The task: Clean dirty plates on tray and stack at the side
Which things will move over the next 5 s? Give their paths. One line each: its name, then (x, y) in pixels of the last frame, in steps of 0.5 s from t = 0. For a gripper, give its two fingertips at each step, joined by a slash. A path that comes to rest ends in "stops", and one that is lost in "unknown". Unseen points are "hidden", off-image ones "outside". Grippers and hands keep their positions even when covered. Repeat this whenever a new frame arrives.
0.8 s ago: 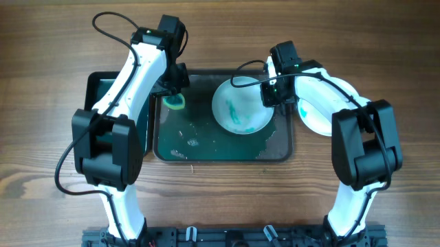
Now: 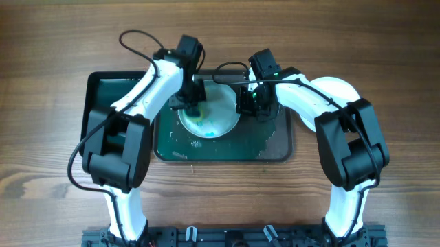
white plate with green smears: (210, 109) (209, 108) (209, 108) (209, 108) (210, 107) (223, 105) (248, 96) (255, 89) (264, 91) (289, 97) (314, 102)
green and yellow sponge: (195, 110) (204, 109) (208, 110) (210, 107) (197, 94) (179, 88) (186, 88) (186, 88) (183, 89) (175, 91) (167, 93)
robot's left gripper: (193, 109)/(193, 109) (223, 118)/(223, 118) (182, 106)/(183, 106) (222, 115)/(222, 115) (189, 96)/(189, 96) (181, 85)/(181, 85) (185, 86)/(186, 86) stops
robot's right gripper: (238, 111)/(238, 112) (238, 111)/(238, 111) (236, 111)/(236, 111) (237, 112)/(238, 112) (237, 111)/(237, 111) (251, 109)/(251, 109) (275, 94)/(275, 93) (279, 85)/(280, 84) (268, 99)/(269, 99) (336, 95)/(337, 95) (354, 113)/(368, 122)

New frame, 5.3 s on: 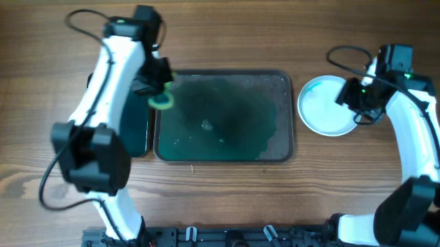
green and yellow sponge: (162, 94) (142, 110) (130, 118) stops
robot's left gripper: (156, 94)/(156, 94) (127, 112)/(128, 111) (104, 98)/(137, 84) (113, 91)/(148, 76) (113, 91)/(148, 76) (113, 91)/(148, 76) (113, 91)/(148, 76) (113, 91)/(148, 76) (102, 74)/(142, 65) (121, 125)/(156, 127) (121, 131)/(156, 133)
robot's right gripper: (334, 96)/(352, 104) (298, 98)/(317, 101) (300, 93)/(330, 97) (329, 115)/(369, 119) (330, 101)/(370, 104) (306, 129)/(339, 125) (309, 128)/(342, 125) stops

